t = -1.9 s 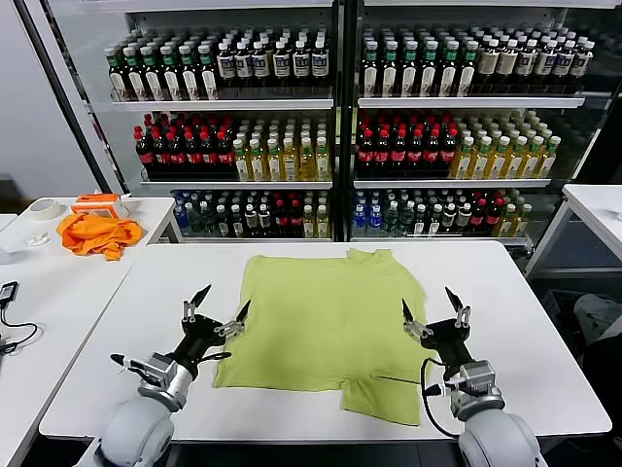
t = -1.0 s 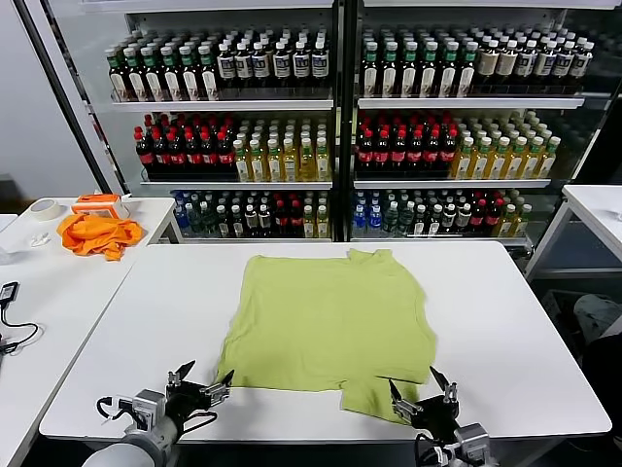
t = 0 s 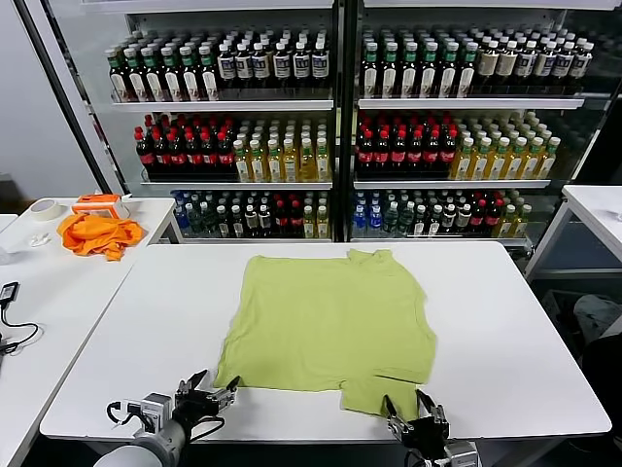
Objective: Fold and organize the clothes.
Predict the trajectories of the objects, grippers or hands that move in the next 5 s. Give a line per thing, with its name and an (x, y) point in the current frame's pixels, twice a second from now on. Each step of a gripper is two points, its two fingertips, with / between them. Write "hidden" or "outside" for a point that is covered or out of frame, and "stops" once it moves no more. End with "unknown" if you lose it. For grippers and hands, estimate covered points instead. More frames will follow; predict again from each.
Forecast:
lime green T-shirt: (331, 328) (333, 328) (334, 329) (332, 340) (328, 351) (328, 340) (329, 332) (329, 330) stops
robot's left gripper: (208, 374)/(235, 378) (226, 377)/(232, 378) (230, 372)/(232, 373) (212, 380)/(214, 381) (205, 383)/(207, 383) (214, 352)/(216, 353) (233, 332)/(235, 333) (239, 325)/(241, 326) (236, 323)/(237, 323) (229, 325)/(235, 326) (208, 319)/(233, 324)
robot's right gripper: (416, 399)/(394, 404) (406, 399)/(403, 400) (406, 394)/(403, 395) (405, 412)/(402, 413) (404, 404)/(401, 406) (406, 374)/(403, 375) (405, 352)/(402, 353) (405, 344)/(402, 344) (406, 344)/(403, 344) (418, 341)/(405, 343) (446, 349)/(409, 354)

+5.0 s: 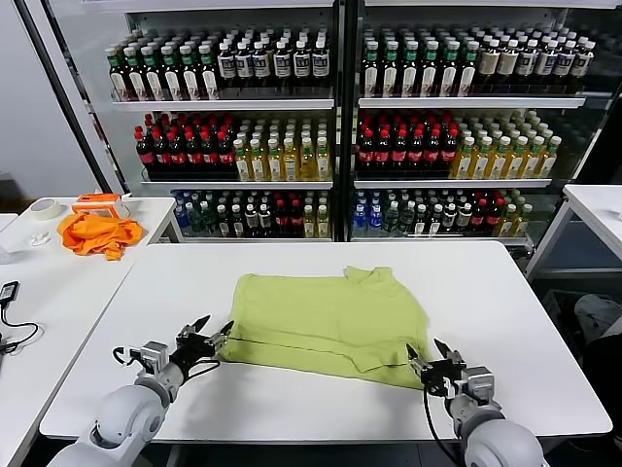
lime green T-shirt: (329, 326) (329, 326) (329, 327) (327, 333) (326, 347) (326, 359) stops
robot's left gripper: (208, 319)/(233, 324) (207, 336)/(239, 342) (222, 349)/(233, 352) (222, 358)/(224, 358) (211, 381)/(214, 381) (209, 380)/(225, 386) (205, 336)/(240, 348) (208, 308)/(240, 317) (212, 295)/(242, 303) (211, 297)/(241, 305) (219, 303)/(239, 308)
robot's right gripper: (446, 349)/(409, 354) (447, 369)/(414, 372) (427, 375)/(416, 376) (427, 384)/(425, 384) (433, 406)/(429, 407) (458, 393)/(431, 398) (455, 324)/(415, 329) (422, 287)/(386, 288) (404, 289)/(372, 290) (398, 291)/(366, 291) (386, 291)/(364, 292)

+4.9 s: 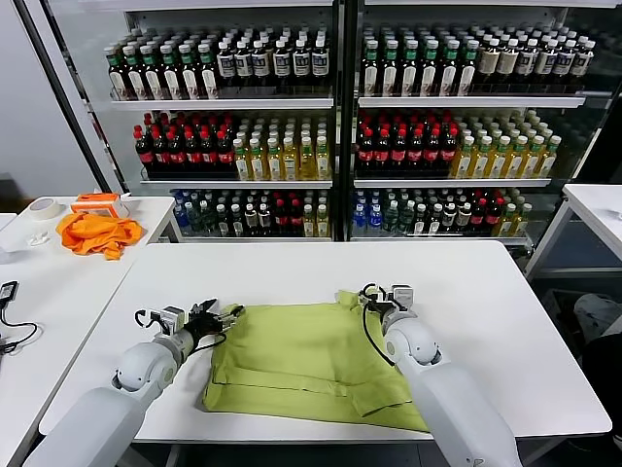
lime green T-shirt: (326, 362) (326, 362) (326, 364) (326, 366) (326, 375) (326, 379) (326, 379) (326, 379) (326, 379) (324, 379) (283, 376)
robot's left gripper: (216, 302)/(239, 308) (229, 305)/(235, 307) (231, 301)/(233, 302) (229, 309)/(230, 310) (232, 329)/(234, 330) (231, 343)/(232, 344) (220, 340)/(232, 343) (205, 346)/(239, 351) (212, 363)/(239, 365) (228, 367)/(234, 367) (190, 353)/(192, 353)
robot's right gripper: (388, 291)/(363, 292) (377, 292)/(370, 292) (382, 283)/(380, 283) (397, 300)/(394, 300) (401, 331)/(399, 331) (401, 344)/(399, 345) (406, 344)/(390, 348) (431, 341)/(391, 350) (436, 343)/(395, 352) (435, 344)/(394, 354) (437, 339)/(396, 349)

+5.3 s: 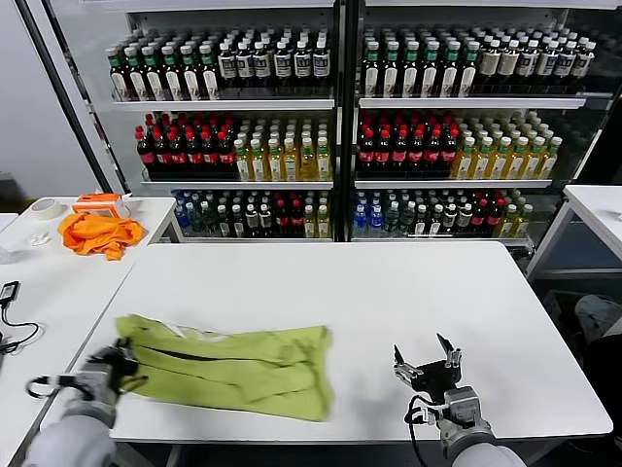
lime green T-shirt: (224, 371) (216, 367) (237, 368) (243, 369) (245, 370) (246, 371) (246, 371) (247, 371) (248, 371) (229, 365) (206, 357)
robot's left gripper: (117, 333)/(120, 333) (157, 324)/(160, 325) (224, 335)/(227, 335) (256, 338)/(258, 339) (271, 337)/(277, 339) (245, 312)/(272, 317) (189, 334)/(225, 338) (180, 353)/(216, 356) (199, 361)/(217, 363) (205, 362)/(208, 362) (118, 322)/(121, 322)

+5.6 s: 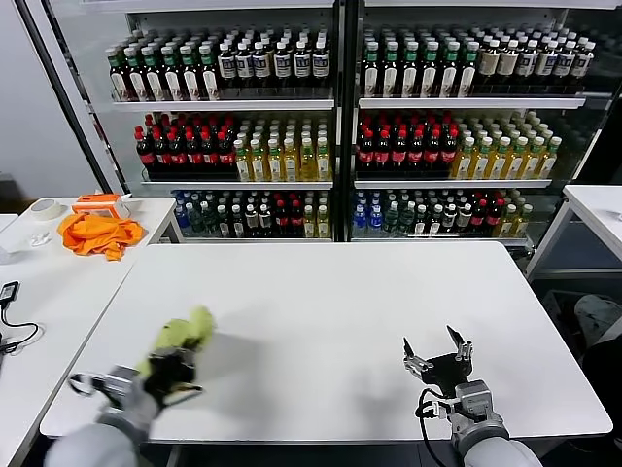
lime green T-shirt: (178, 348) (241, 358) (282, 369) (282, 369) (282, 369) (281, 369) (296, 363) (321, 354) (347, 345) (352, 343) (353, 343)
robot's left gripper: (200, 336)/(203, 336) (274, 339)/(277, 340) (284, 314)/(306, 319) (191, 294)/(232, 303) (170, 298)/(211, 308) (166, 300)/(207, 310) (161, 299)/(203, 309) (163, 302)/(205, 311) (170, 305)/(211, 315) (175, 303)/(216, 313) (195, 295)/(235, 306)
robot's right gripper: (449, 328)/(407, 339) (451, 325)/(409, 335) (437, 327)/(396, 337) (371, 354)/(333, 364) (351, 373)/(316, 379) (333, 377)/(320, 379) (346, 347)/(344, 348) (385, 321)/(382, 321) (398, 327)/(394, 328) (424, 315)/(398, 316) (473, 284)/(432, 288)

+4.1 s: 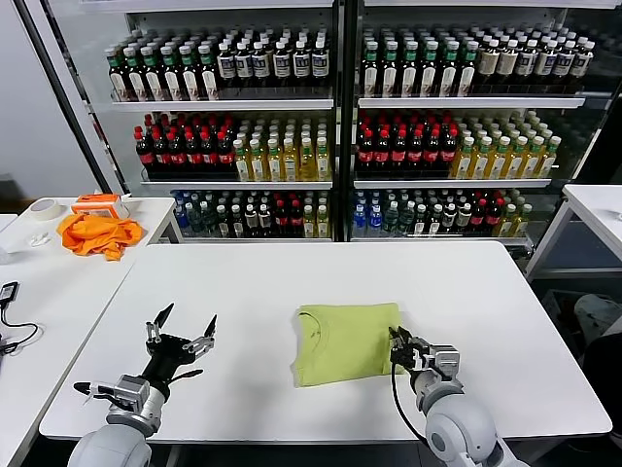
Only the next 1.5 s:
robot's left gripper: (171, 305)/(213, 315) (177, 302)/(218, 312) (200, 294)/(240, 305) (219, 289)/(258, 301)
robot's right gripper: (400, 328)/(392, 329) (435, 308)/(404, 309) (476, 284)/(435, 289) (491, 285)/(449, 292)

